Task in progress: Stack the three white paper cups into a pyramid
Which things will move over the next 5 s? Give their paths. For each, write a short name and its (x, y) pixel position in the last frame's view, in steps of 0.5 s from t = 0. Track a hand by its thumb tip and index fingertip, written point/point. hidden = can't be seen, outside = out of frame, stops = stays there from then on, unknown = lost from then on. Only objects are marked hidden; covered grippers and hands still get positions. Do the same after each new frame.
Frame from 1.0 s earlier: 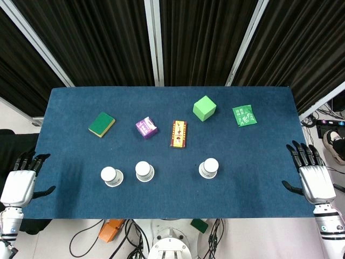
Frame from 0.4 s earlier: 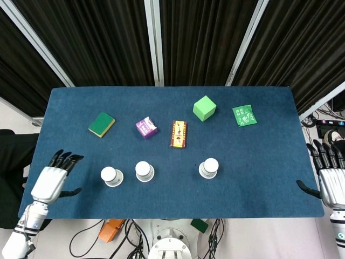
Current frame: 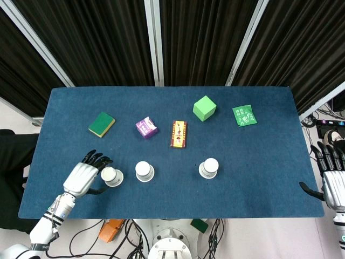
white paper cup: (112, 176) (112, 176) (115, 173) (128, 171) stops
white paper cup: (209, 168) (209, 168) (209, 168) (209, 168) (209, 168) (209, 168) (209, 168) (209, 168) (206, 167) (187, 165) (149, 167)
left robot hand: (106, 188)/(113, 161) (108, 183)/(113, 163) (112, 179)/(115, 161) (125, 176)/(128, 159) (126, 176)/(129, 158) (120, 175)/(127, 152) (91, 167)/(91, 141) (86, 168)/(84, 143) (85, 169)/(83, 143) (81, 170)/(79, 144) (76, 171)/(73, 145)
right robot hand: (300, 182)/(311, 145) (299, 182)/(310, 146) (300, 182)/(311, 146) (302, 184)/(315, 147) (303, 184)/(315, 147) (282, 186)/(285, 148) (237, 183)/(224, 150) (217, 175)/(206, 153) (211, 171)/(203, 154) (195, 170)/(184, 153) (156, 172)/(143, 155)

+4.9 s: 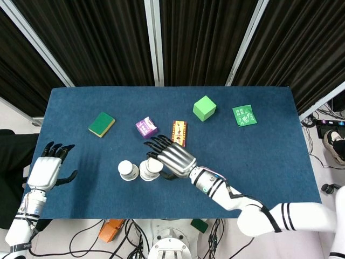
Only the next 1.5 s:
white paper cup: (153, 167) (135, 166) stops
right robot hand: (160, 172)/(147, 155) (141, 170)/(128, 153) (139, 170)/(126, 154) (139, 170)/(122, 151)

